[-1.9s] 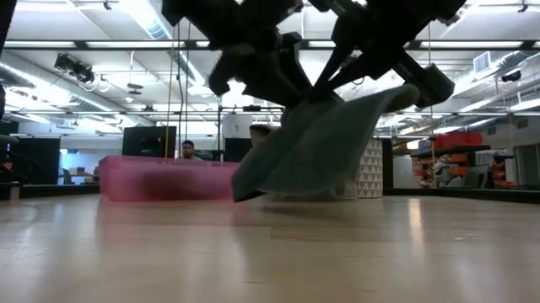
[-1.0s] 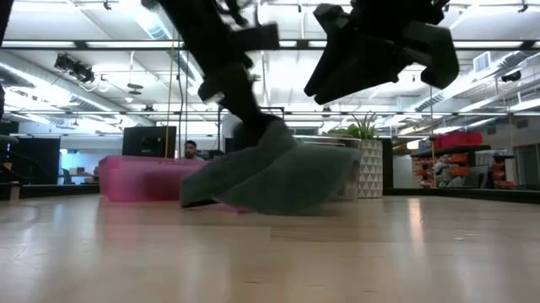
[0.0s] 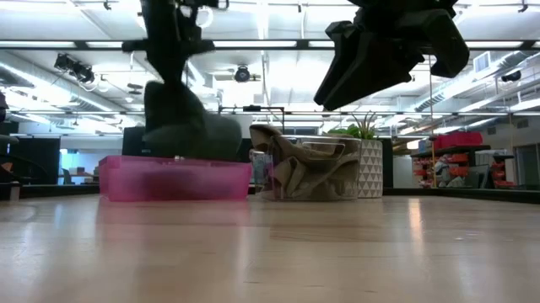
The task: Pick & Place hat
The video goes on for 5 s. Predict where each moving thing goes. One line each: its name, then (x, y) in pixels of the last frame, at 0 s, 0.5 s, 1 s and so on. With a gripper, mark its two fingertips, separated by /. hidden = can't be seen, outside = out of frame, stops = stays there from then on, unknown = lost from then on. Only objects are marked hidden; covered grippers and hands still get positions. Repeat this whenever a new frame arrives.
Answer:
grey-green cloth hat: (189, 131) (171, 165) stops
dark olive cloth hat: hidden hidden hidden hidden hidden hidden hidden hidden (425, 109) (368, 106) (334, 92)
robot's left gripper: (176, 91)/(177, 91) (152, 143)/(153, 144) (154, 156)/(160, 158) (165, 107)/(173, 108) (195, 84)/(202, 85) (209, 79)/(216, 79) (226, 74)/(227, 71) (244, 89)/(242, 83) (286, 80)/(282, 67) (314, 88)/(313, 78) (314, 107)/(315, 101)
robot's right gripper: (326, 107)/(317, 101) (339, 118)/(329, 112) (350, 124)/(340, 119) (427, 95)/(412, 101) outside outside outside outside (475, 105)/(475, 105) (404, 107)/(404, 107) (384, 94)/(384, 94)

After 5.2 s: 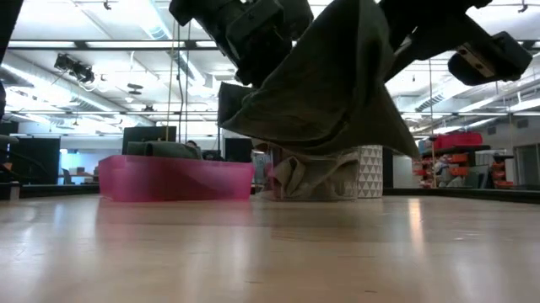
grey-green cloth hat: (169, 167) (169, 167) (169, 167) (169, 167) (169, 168) (169, 171) (170, 174) stops
dark olive cloth hat: (324, 86) (267, 68) (211, 50) (166, 52) (169, 136) (171, 144) (174, 152) (175, 158) (176, 161) (177, 159) (177, 150)
robot's left gripper: (309, 117)/(311, 112) (300, 130)/(300, 130) (242, 89)/(242, 89) (172, 51)/(172, 51) (179, 117)/(179, 117) (178, 129)/(178, 129) (184, 164)/(183, 165) (180, 132)/(181, 132) (175, 159)/(176, 159) (167, 179)/(167, 179) (185, 88)/(185, 88)
robot's right gripper: (371, 88)/(371, 88) (361, 90)/(345, 83) (400, 96)/(366, 92) (390, 91)/(358, 89) (365, 96)/(339, 93) (341, 101)/(321, 97) (338, 103)/(319, 98) (337, 102)/(320, 100) (335, 99)/(322, 101) (335, 99)/(322, 101) (350, 55)/(341, 60)

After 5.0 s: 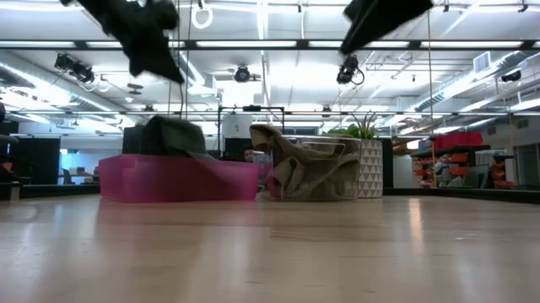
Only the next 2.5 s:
robot's left gripper: (185, 88)/(185, 88) (159, 74)/(159, 74) (155, 51)/(155, 51) (143, 67)/(142, 67) (145, 73)/(145, 73) (145, 84)/(144, 83)
robot's right gripper: (350, 55)/(341, 60) (366, 44)/(366, 44) (405, 38)/(405, 39) (421, 60)/(420, 60) (423, 80)/(423, 80) (423, 80)/(423, 80)

